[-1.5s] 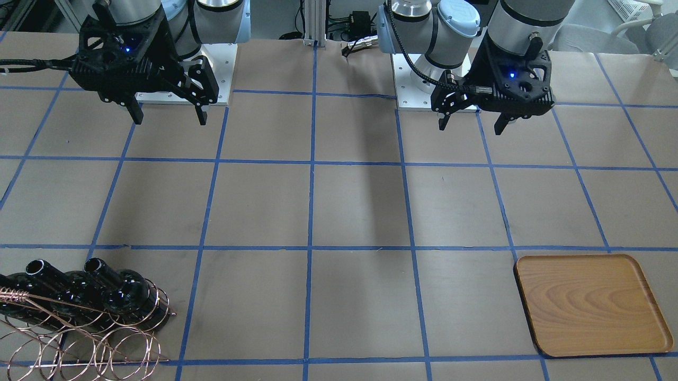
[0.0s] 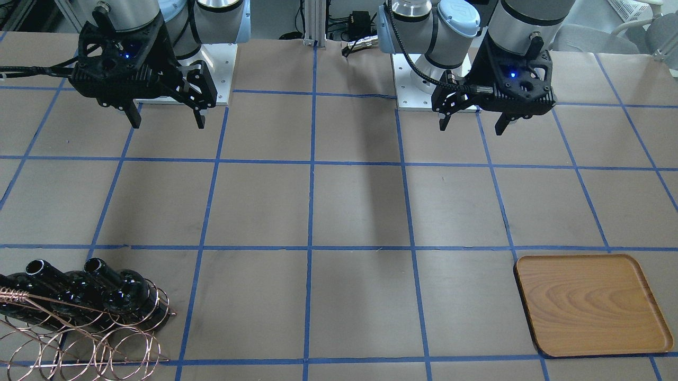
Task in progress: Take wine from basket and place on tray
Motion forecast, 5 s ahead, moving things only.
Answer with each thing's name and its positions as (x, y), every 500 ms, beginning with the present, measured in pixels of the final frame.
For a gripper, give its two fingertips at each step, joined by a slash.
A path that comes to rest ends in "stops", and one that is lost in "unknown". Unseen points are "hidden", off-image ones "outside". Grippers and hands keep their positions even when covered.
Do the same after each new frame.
dark wine bottle: (73, 290) (73, 290) (73, 290) (73, 290) (73, 290) (73, 290) (71, 257) (69, 223) (67, 190) (140, 182) (221, 177)
robot's left gripper: (494, 133)/(443, 129) (494, 133)/(443, 129) (494, 133)/(442, 129) (493, 134)/(442, 130) (493, 135)/(442, 131) (493, 135)/(442, 131) (493, 135)/(442, 131) (493, 135)/(442, 131) (494, 135)/(443, 131) (500, 133)/(448, 130) (515, 135)/(463, 134)
robot's right gripper: (198, 129)/(138, 128) (174, 158)/(111, 158) (93, 211)/(27, 215) (65, 248)/(4, 254) (66, 268)/(12, 273) (68, 274)/(22, 277) (60, 276)/(39, 277) (44, 244)/(21, 245) (40, 153)/(15, 154) (137, 126)/(117, 124) (240, 139)/(222, 137)

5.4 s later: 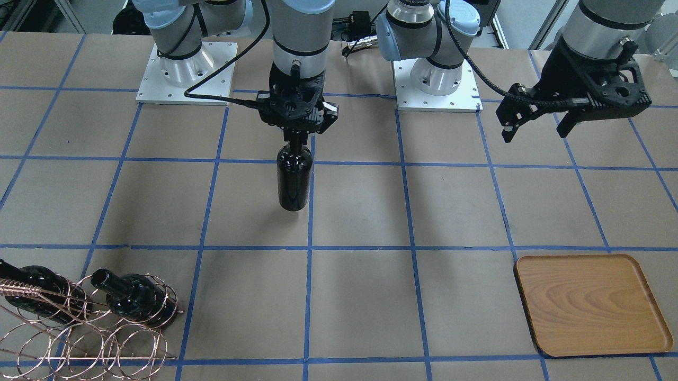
dark wine bottle: (295, 173) (309, 175) (322, 177) stops
robot's left gripper: (556, 136)/(505, 140) (573, 134)/(521, 141) (581, 135)/(530, 141) (580, 137)/(529, 142) (576, 138)/(525, 143) (574, 139)/(523, 144) (572, 139)/(521, 144) (555, 144)/(505, 146) (499, 142)/(448, 139) (430, 134)/(379, 128) (378, 145)/(329, 137)
robot's right gripper: (301, 142)/(285, 139) (326, 145)/(310, 142) (330, 148)/(315, 145) (331, 147)/(316, 144) (333, 147)/(319, 144) (335, 147)/(317, 144) (346, 147)/(303, 139) (312, 149)/(264, 145) (240, 146)/(184, 146) (172, 134)/(112, 136) (169, 132)/(108, 134)

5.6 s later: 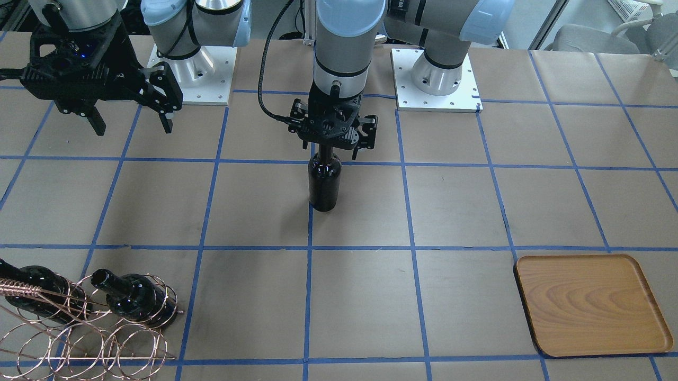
dark wine bottle: (324, 175) (324, 175) (324, 175) (355, 182) (420, 198) (484, 214) (549, 233) (611, 255) (616, 267) (620, 279) (622, 286)
robot's left gripper: (351, 157)/(307, 147) (347, 156)/(308, 147) (338, 156)/(315, 150) (334, 156)/(320, 153) (374, 170)/(358, 167) (490, 199)/(472, 196) (594, 202)/(577, 200) (652, 231)/(633, 229) (659, 251)/(641, 249) (664, 264)/(647, 262) (667, 267)/(647, 265)
robot's right gripper: (166, 132)/(104, 134) (167, 127)/(105, 127) (172, 123)/(112, 121) (172, 122)/(112, 120) (169, 121)/(109, 119) (167, 120)/(107, 118) (166, 119)/(106, 117) stops

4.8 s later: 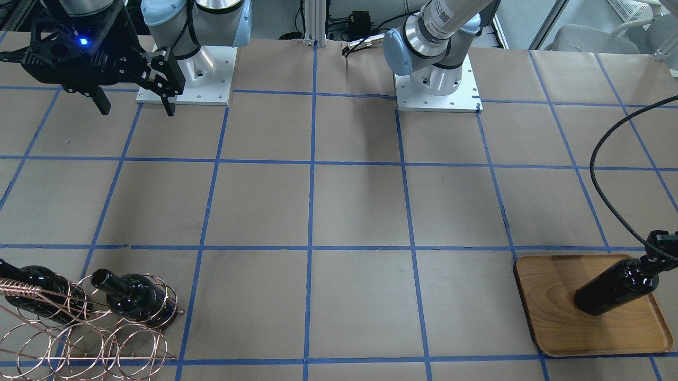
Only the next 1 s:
robot's left gripper: (664, 268)/(647, 266) outside/(639, 255) (636, 224)/(585, 225)

